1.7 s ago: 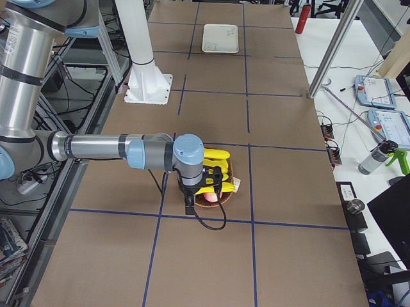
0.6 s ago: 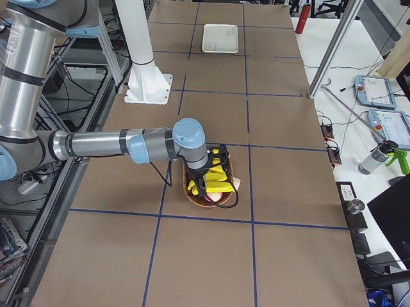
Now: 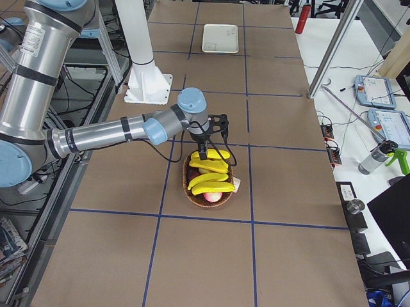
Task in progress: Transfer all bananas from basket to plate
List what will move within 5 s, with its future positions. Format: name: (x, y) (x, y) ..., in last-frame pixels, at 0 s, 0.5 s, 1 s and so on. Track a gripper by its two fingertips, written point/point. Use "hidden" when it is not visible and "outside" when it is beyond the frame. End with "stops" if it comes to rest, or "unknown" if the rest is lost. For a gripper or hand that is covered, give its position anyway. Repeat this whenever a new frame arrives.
yellow banana: (212, 154) (212, 154) (212, 154) (212, 154) (212, 154) (212, 153) (212, 150) (213, 145) (216, 133) (227, 109) (231, 87)
robot's right gripper: (204, 138)/(205, 157) (201, 132)/(200, 149) (196, 140)/(196, 155) (195, 146)/(195, 159) (197, 148)/(197, 159) (198, 146)/(199, 157) (199, 145)/(199, 152) (199, 141)/(199, 148) (203, 127)/(202, 135) (213, 104)/(213, 111) (220, 78)/(220, 86)

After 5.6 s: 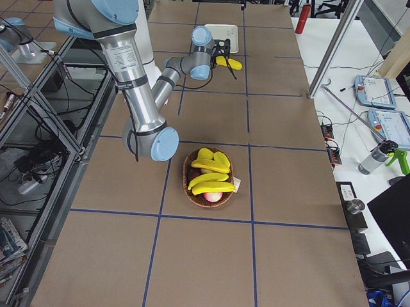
yellow banana: (229, 63) (227, 60) (225, 57) (224, 55) (224, 55) (224, 55) (225, 53) (227, 51) (235, 43) (235, 35) (230, 27)
robot's left gripper: (244, 8)/(242, 10) (244, 24)/(245, 25) (241, 35)/(243, 34) (231, 48)/(234, 46) (223, 57)/(225, 56) (222, 59)/(223, 58) (222, 58)/(223, 58) (225, 56)/(226, 56) (234, 50)/(235, 50) (241, 36)/(244, 36) (232, 30)/(235, 30)
robot's right gripper: (216, 56)/(215, 63) (212, 50)/(212, 57) (211, 49)/(211, 56) (211, 48)/(211, 55) (211, 48)/(211, 55) (211, 48)/(211, 55) (211, 48)/(211, 57) (213, 45)/(212, 61) (218, 51)/(216, 66) (223, 59)/(220, 73) (229, 73)/(227, 85)

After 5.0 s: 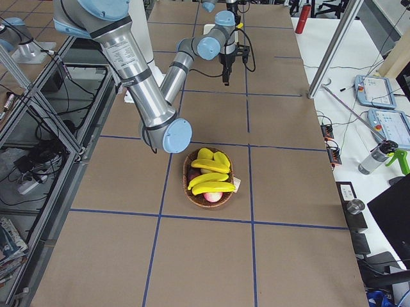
robot's left gripper: (232, 30)/(235, 30) (225, 28)/(228, 30) (224, 29)/(227, 31) (227, 27)/(230, 29) (229, 21)/(234, 25) (232, 15)/(236, 18) (235, 14)/(238, 16) stops
robot's right gripper: (229, 73)/(227, 85) (231, 80)/(231, 92) (231, 79)/(230, 92) (231, 79)/(230, 92) (230, 80)/(230, 92) (222, 91)/(222, 103) (207, 116)/(208, 130) (208, 138)/(205, 153) (206, 152)/(201, 167) (201, 159)/(196, 173) (201, 161)/(197, 171)

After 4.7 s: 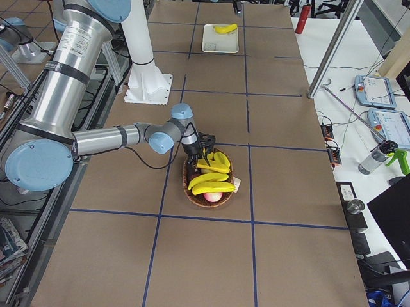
yellow banana: (211, 165) (212, 165) (217, 149) (222, 130) (227, 108) (231, 79) (227, 64) (228, 61) (229, 58) stops
robot's left gripper: (236, 14)/(238, 17) (236, 14)/(238, 17) (236, 14)/(238, 17) (236, 15)/(238, 17) (240, 20)/(242, 21) (243, 29)/(247, 29) (240, 38)/(243, 37) (234, 47)/(239, 45) (229, 57)/(234, 55) (228, 58)/(233, 57) (229, 59)/(232, 59)
robot's right gripper: (201, 160)/(196, 172) (200, 162)/(197, 170) (199, 155)/(197, 161) (203, 131)/(201, 138) (217, 105)/(216, 112) (219, 75)/(218, 82) (215, 61)/(214, 67) (218, 55)/(217, 61) stops

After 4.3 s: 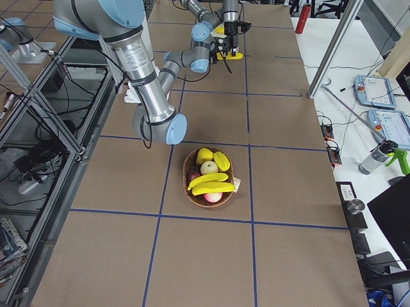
yellow banana: (229, 56) (229, 55) (229, 55) (231, 53) (237, 47) hidden hidden hidden hidden hidden (226, 33)
robot's left gripper: (228, 58)/(233, 57) (229, 59)/(232, 59) (229, 59)/(232, 59) (230, 58)/(232, 58) (240, 48)/(243, 48) (242, 38)/(246, 38) (233, 31)/(236, 33) (231, 30)/(233, 31) (230, 28)/(234, 31) (230, 19)/(238, 23) (233, 18)/(238, 21)
robot's right gripper: (218, 53)/(217, 60) (217, 54)/(217, 60) (218, 50)/(217, 63) (223, 51)/(221, 66) (228, 55)/(224, 70) (232, 69)/(229, 82) (236, 78)/(234, 91) (235, 79)/(234, 91) (235, 78)/(233, 91) (235, 80)/(234, 93) (234, 90)/(234, 103)

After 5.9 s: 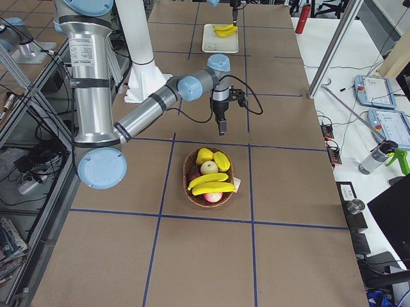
long yellow banana: (213, 187) (213, 187) (213, 187) (213, 187) (213, 188) (213, 189) (215, 184) (217, 180) (218, 175) (224, 148) (231, 118)
robot's right gripper: (218, 120)/(222, 134) (210, 144)/(216, 158) (208, 165)/(213, 180) (208, 177)/(213, 191) (207, 181)/(211, 194) (207, 183)/(211, 195) (208, 185)/(210, 193) (211, 184)/(213, 192) (213, 172)/(215, 180) (219, 143)/(221, 151) (228, 115)/(229, 122)

